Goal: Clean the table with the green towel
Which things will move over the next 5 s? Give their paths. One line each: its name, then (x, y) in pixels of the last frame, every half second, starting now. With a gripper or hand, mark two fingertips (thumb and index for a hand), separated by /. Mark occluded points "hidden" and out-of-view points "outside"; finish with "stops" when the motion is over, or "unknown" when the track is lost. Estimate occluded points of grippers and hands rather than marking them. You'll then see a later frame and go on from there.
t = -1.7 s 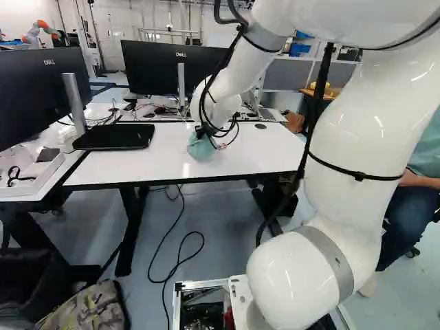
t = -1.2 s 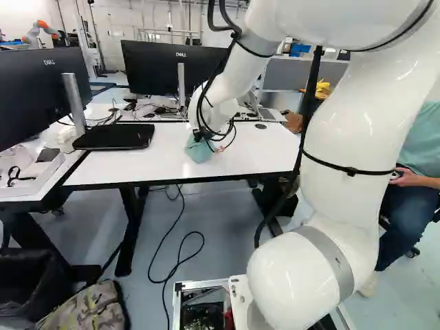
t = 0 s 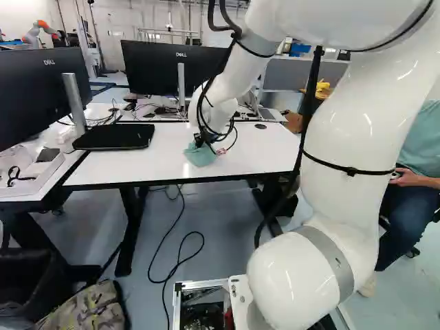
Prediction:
green towel: (200, 153) (200, 154) (201, 154) (195, 152) (186, 151) (180, 155) (185, 160) (190, 160) (197, 157) (188, 156) (189, 159)
robot's right gripper: (199, 150)/(204, 149) (199, 152)/(204, 151) (199, 151)/(204, 150) (194, 148)/(199, 147) (184, 148)/(189, 147) (177, 152)/(182, 151) (180, 157)/(186, 156) (191, 157)/(196, 156) (194, 152)/(199, 151) (185, 151)/(190, 150) (177, 155)/(182, 153)

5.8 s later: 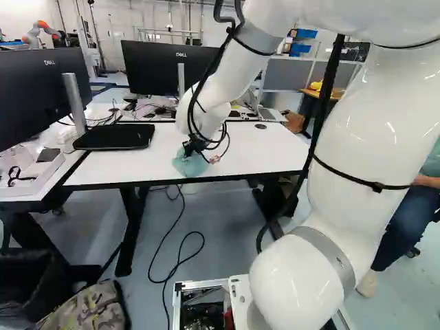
green towel: (190, 163) (192, 160) (194, 157) (196, 156) (197, 156) (204, 154) (214, 151) (224, 148) (234, 146) (242, 144) (249, 141)
robot's right gripper: (188, 159)/(193, 157) (189, 155)/(194, 154) (190, 151)/(195, 150) (190, 152)/(196, 150) (192, 150)/(198, 149) (198, 150)/(204, 148) (209, 145)/(214, 144) (220, 144)/(225, 143) (230, 142)/(236, 142) (237, 139)/(243, 139) (247, 138)/(252, 138)

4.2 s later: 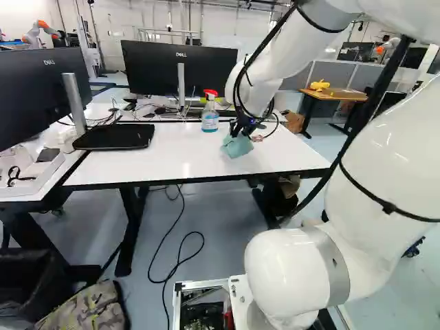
green towel: (237, 145) (245, 143) (252, 140) (260, 138) (267, 136) (274, 135) (277, 131) (280, 130) (281, 132) (281, 134) (281, 136)
white game controller: hidden hidden hidden hidden hidden (398, 173) (397, 173) (399, 173) (405, 175) (412, 177) (419, 178)
hand on the left: outside outside outside outside outside outside (392, 166)/(385, 176) (389, 168)/(387, 177) (394, 169)/(394, 180) (402, 171)/(401, 182) (410, 174)/(409, 184)
hand on the right: outside outside outside (405, 169)/(399, 181) (404, 168)/(398, 181) (400, 168)/(395, 182) (400, 168)/(395, 182) (404, 170)/(398, 184) (412, 171)/(406, 185) (421, 173)/(414, 186) (431, 175)/(423, 187)
robot's right gripper: (233, 141)/(239, 141) (241, 138)/(246, 138) (250, 137)/(255, 137) (257, 134)/(262, 135) (266, 133)/(271, 134) (272, 131)/(277, 132) (275, 128)/(280, 129) (278, 126)/(283, 127) (274, 125)/(288, 127) (270, 123)/(294, 126) (270, 123)/(294, 126)

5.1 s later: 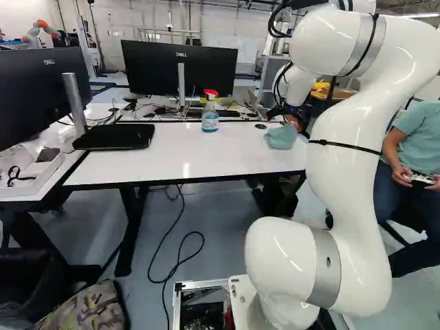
hand on the left: (411, 174)/(410, 184) (413, 176)/(413, 187) (415, 179)/(415, 189) (403, 171)/(404, 181) outside outside outside outside outside outside (385, 165)/(377, 171)
hand on the right: (433, 175)/(425, 188) (435, 180)/(428, 191) (437, 186)/(430, 195) (429, 177)/(420, 190) outside outside outside outside outside outside outside
robot's right gripper: (270, 123)/(293, 126) (268, 123)/(292, 126) (263, 123)/(287, 126) (256, 124)/(280, 127) (246, 128)/(271, 130) (237, 134)/(264, 136) (231, 141)/(259, 142) (227, 147)/(256, 147) (226, 150)/(256, 150) stops

